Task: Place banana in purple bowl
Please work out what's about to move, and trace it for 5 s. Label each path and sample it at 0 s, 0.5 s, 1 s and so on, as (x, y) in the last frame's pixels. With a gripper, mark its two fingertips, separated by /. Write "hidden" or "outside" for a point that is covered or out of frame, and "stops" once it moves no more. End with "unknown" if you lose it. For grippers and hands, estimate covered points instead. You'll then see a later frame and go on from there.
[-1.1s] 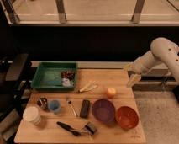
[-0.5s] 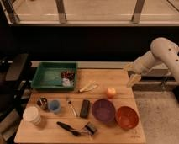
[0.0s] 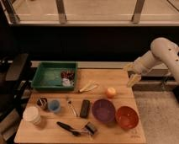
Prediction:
banana peel: (88, 87) (88, 87) (88, 87) (88, 87) (88, 87) (88, 87) (88, 87) (88, 87) (89, 87) (94, 84) (99, 82)
robot's right gripper: (128, 86)/(124, 70) (128, 86)/(124, 70) (127, 85)/(123, 69) (117, 81)/(114, 66) (110, 82)/(106, 67) (101, 84)/(96, 70) (96, 86)/(92, 73) (93, 90)/(88, 77) (90, 90)/(86, 83) (91, 86)/(90, 85) (103, 80)/(102, 79)

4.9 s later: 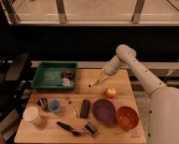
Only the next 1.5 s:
banana peel: (99, 80) (102, 87) (106, 94) (108, 100)
robot's right gripper: (99, 80)/(99, 79) (112, 86)/(112, 85) (111, 98)/(109, 94) (109, 107)/(102, 92)

